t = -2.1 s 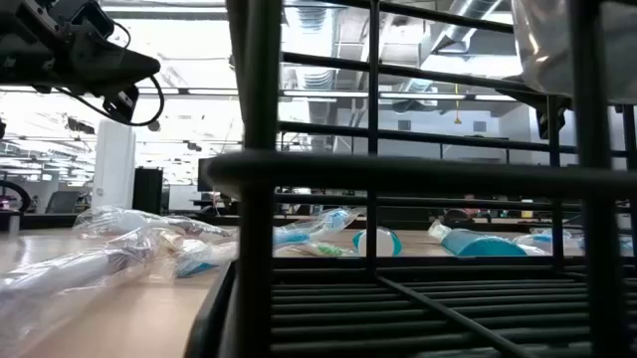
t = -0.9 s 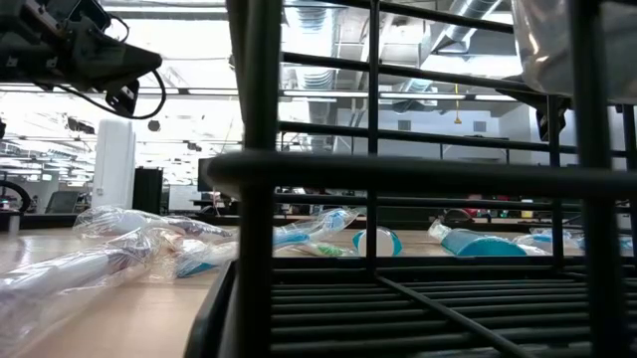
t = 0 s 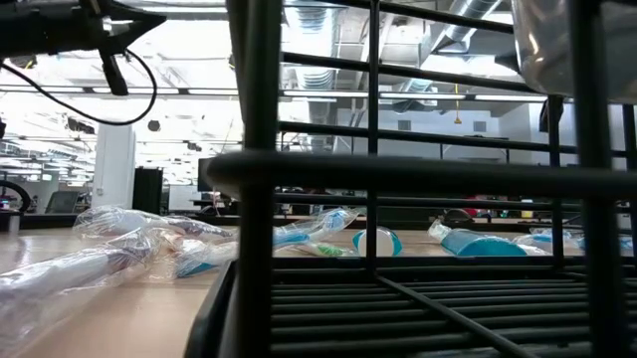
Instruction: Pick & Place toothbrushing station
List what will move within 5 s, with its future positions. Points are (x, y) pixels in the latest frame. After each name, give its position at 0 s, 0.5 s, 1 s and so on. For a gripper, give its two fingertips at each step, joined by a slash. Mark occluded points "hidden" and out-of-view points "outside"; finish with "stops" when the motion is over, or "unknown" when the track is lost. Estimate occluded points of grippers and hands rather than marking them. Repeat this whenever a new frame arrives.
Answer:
left gripper: (165, 17)/(165, 20) (183, 29)/(183, 32) (224, 22)/(224, 26) (253, 34)/(253, 38) (268, 55)/(268, 60) (271, 68)/(271, 73) (271, 62)/(271, 67) stops
right gripper: (494, 58)/(494, 62) (494, 41)/(494, 44) (477, 45)/(478, 49) (459, 64)/(462, 67) (446, 92)/(452, 94) (456, 134)/(463, 134) (467, 166)/(477, 166) (471, 166)/(484, 166) (511, 182)/(524, 180) (522, 197)/(538, 195) (524, 243)/(535, 237)

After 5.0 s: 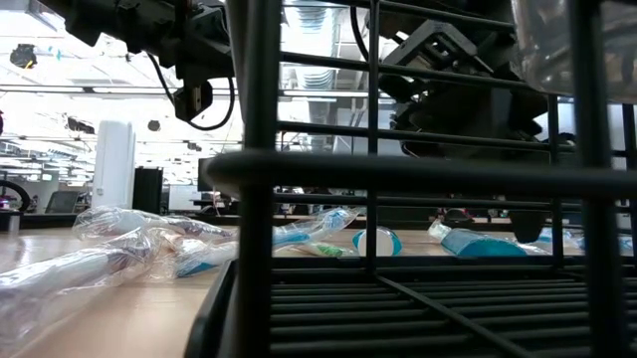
blue mouthwash bottle: (478, 245) (468, 245) (464, 245) (464, 245) (462, 245) (454, 245) (457, 244) (459, 244) (459, 244) (452, 244) (449, 244)
toothpaste tube with white cap: (377, 243) (377, 243) (377, 243) (377, 243) (377, 243) (377, 243) (375, 242) (371, 241) (365, 241) stops
right gripper: (524, 243)/(535, 237) (495, 244)/(503, 239) (455, 242)/(464, 238) (440, 209)/(478, 211) (427, 192)/(488, 198) (422, 237)/(480, 245) (429, 240)/(478, 243) (437, 232)/(482, 231) (446, 204)/(493, 203) (440, 234)/(492, 235) (439, 247)/(491, 246)

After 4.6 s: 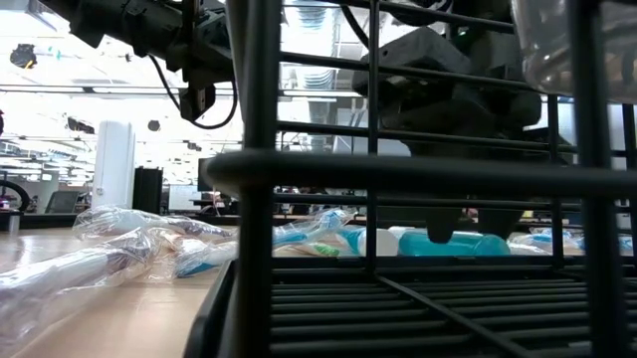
blue mouthwash bottle: (450, 244) (449, 244) (448, 244) (445, 243) (432, 233) (414, 176) (364, 99) (350, 79) (358, 83) (365, 87) (366, 87)
toothpaste tube with white cap: (362, 241) (362, 241) (362, 241) (357, 241) (337, 240) stops
left gripper: (275, 66)/(275, 71) (275, 66)/(275, 71) (275, 66)/(275, 71) (275, 66)/(275, 71) (275, 64)/(275, 69) (275, 57)/(275, 63) (275, 44)/(273, 57) (285, 36)/(276, 75) (313, 42)/(302, 88) (338, 47)/(328, 94) (349, 51)/(338, 98)
right gripper: (438, 243)/(492, 245) (439, 249)/(491, 246) (439, 255)/(490, 247) (440, 260)/(485, 249) (442, 250)/(465, 239) (428, 181)/(445, 180) (369, 95)/(395, 102) (357, 73)/(381, 81) (367, 77)/(389, 84) (374, 82)/(396, 88) (375, 82)/(397, 88)

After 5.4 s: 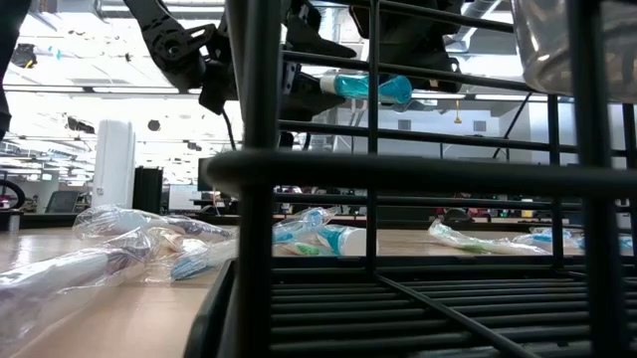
blue mouthwash bottle: (367, 87) (366, 89) (368, 91) (369, 90) (369, 90) (366, 78) (357, 49) (348, 20) hidden hidden hidden
left gripper: (357, 55)/(346, 100) (359, 60)/(348, 105) (358, 69)/(349, 103) (358, 70)/(350, 103) (357, 72)/(350, 102) (356, 73)/(350, 101) outside outside outside outside outside
right gripper: (375, 83)/(397, 88) (375, 83)/(397, 89) (376, 85)/(398, 91) (370, 70)/(404, 78) (364, 55)/(410, 65) (360, 47)/(414, 58) outside outside outside outside outside

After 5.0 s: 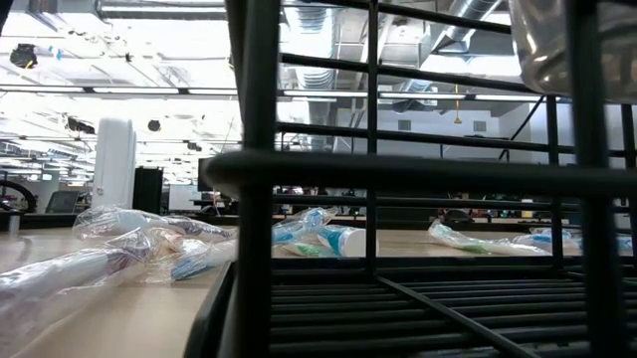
blue mouthwash bottle: hidden hidden (487, 4) (468, 5) (449, 5) (430, 6) (434, 11) (438, 16) (473, 58) (476, 87) (452, 74)
black wire basket: (446, 184) (446, 184) (448, 183) (415, 175) (382, 167) (348, 159) (361, 168) (373, 177) (378, 181) (371, 171) (357, 174)
clear plastic cup: (580, 40) (580, 40) (582, 40) (562, 30) (542, 21) (523, 12) (533, 18) (542, 24) (552, 30) (544, 28) (538, 33)

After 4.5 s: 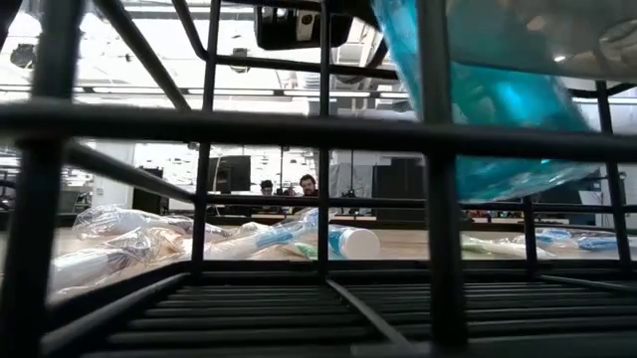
blue mouthwash bottle: (476, 87) (452, 74) (428, 61) (390, 54) (345, 60) (388, 54) (453, 47) (455, 59) (451, 64) (410, 61) (363, 74)
black wire basket: (371, 171) (357, 174) (344, 177) (321, 168) (302, 154) (318, 171) (323, 175) (323, 178) (324, 178) (320, 180) (316, 181)
clear plastic cup: (544, 28) (538, 33) (532, 38) (495, 32) (449, 21) (498, 36) (511, 34) (508, 36) (508, 36) (499, 37) (493, 36)
right gripper: outside outside outside (592, 116)/(602, 140) (592, 96)/(604, 65) (612, 88)/(627, 79) (603, 95)/(617, 119) (586, 100)/(597, 162) (578, 101)/(590, 171) (575, 103)/(586, 170) (567, 105)/(578, 169)

